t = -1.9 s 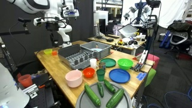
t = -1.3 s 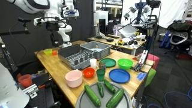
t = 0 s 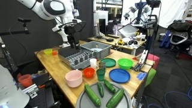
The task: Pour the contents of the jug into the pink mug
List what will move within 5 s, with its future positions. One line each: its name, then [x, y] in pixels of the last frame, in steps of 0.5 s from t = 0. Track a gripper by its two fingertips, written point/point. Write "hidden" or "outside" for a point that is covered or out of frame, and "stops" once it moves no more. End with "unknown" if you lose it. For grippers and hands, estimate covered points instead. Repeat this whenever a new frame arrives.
gripper: [78, 49]/[73, 48] [79, 49]/[74, 48] [88, 53]/[82, 52] [95, 56]/[88, 54] [96, 59]/[89, 57] [96, 59]/[89, 57] [98, 62]/[91, 59] [99, 64]/[93, 61] [99, 66]/[93, 63] [99, 67]/[93, 64] [101, 66]/[95, 63]

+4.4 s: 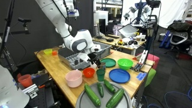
small steel jug: [102, 66] [102, 66] [102, 66] [102, 66] [102, 66] [103, 66] [103, 66] [103, 64] [101, 60] [97, 60] [92, 59]
gripper: [99, 67]/[93, 64] [101, 66]/[95, 63] [102, 68]/[96, 65] [103, 69]/[96, 66] [102, 69]/[97, 67] [100, 69]/[99, 68] [100, 69]/[99, 68] [101, 67]/[100, 66] [99, 60]/[98, 60] [96, 60]/[95, 59] [91, 59]/[89, 59]

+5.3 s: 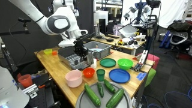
small steel jug: [89, 59] [87, 59] [85, 59] [83, 59] [80, 60] [78, 61] [75, 62] [74, 63] [71, 64] [65, 70] [67, 70]
gripper: [86, 60]/[84, 60] [82, 59]/[81, 59] [82, 60]/[80, 60] [80, 59]/[79, 59] [76, 59]/[74, 60] [74, 61]/[72, 62] [74, 61]/[72, 62] [73, 62]/[71, 63] [71, 62]/[69, 63] [65, 68]/[63, 69] [64, 70]/[61, 70]

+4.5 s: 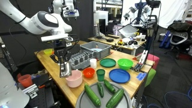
small steel jug: [65, 70] [67, 70] [68, 71] [69, 71] [70, 70] [72, 69] [72, 68] [73, 67] [74, 66] [75, 65] [76, 64]
gripper: [66, 67]/[63, 68] [63, 70]/[61, 71] [68, 67]/[66, 68] [71, 68]/[69, 68] [72, 67]/[69, 67] [73, 64]/[71, 64] [75, 63]/[73, 63] [75, 60]/[73, 60] [76, 58]/[73, 58] [77, 58]/[74, 58] [77, 57]/[75, 57]

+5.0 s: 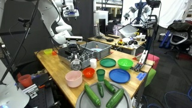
small steel jug: [76, 64] [76, 65] [76, 64] [75, 63] [75, 62] [75, 61] [75, 61] [74, 60] [75, 60] [75, 60] [76, 62]
gripper: [77, 57]/[75, 57] [77, 58]/[75, 58] [77, 57]/[75, 57] [77, 56]/[75, 56] [76, 55]/[74, 55] [76, 54]/[74, 54] [76, 54]/[74, 54] [75, 53]/[73, 53] [75, 52]/[73, 52] [75, 52]/[73, 52] [77, 55]/[75, 56]

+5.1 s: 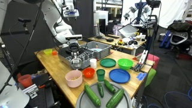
small steel jug: [76, 63] [79, 60] [83, 57] [86, 54] [89, 51] [90, 50] [96, 45] [100, 49] [102, 56] [103, 61] [103, 64]
gripper: [77, 55]/[75, 55] [79, 53]/[77, 53] [83, 52]/[81, 53] [89, 49]/[87, 50] [89, 49]/[87, 50] [89, 49]/[87, 49] [95, 44]/[94, 45] [101, 49]/[100, 49] [103, 57]/[101, 57] [104, 61]/[102, 61] [104, 65]/[102, 65]

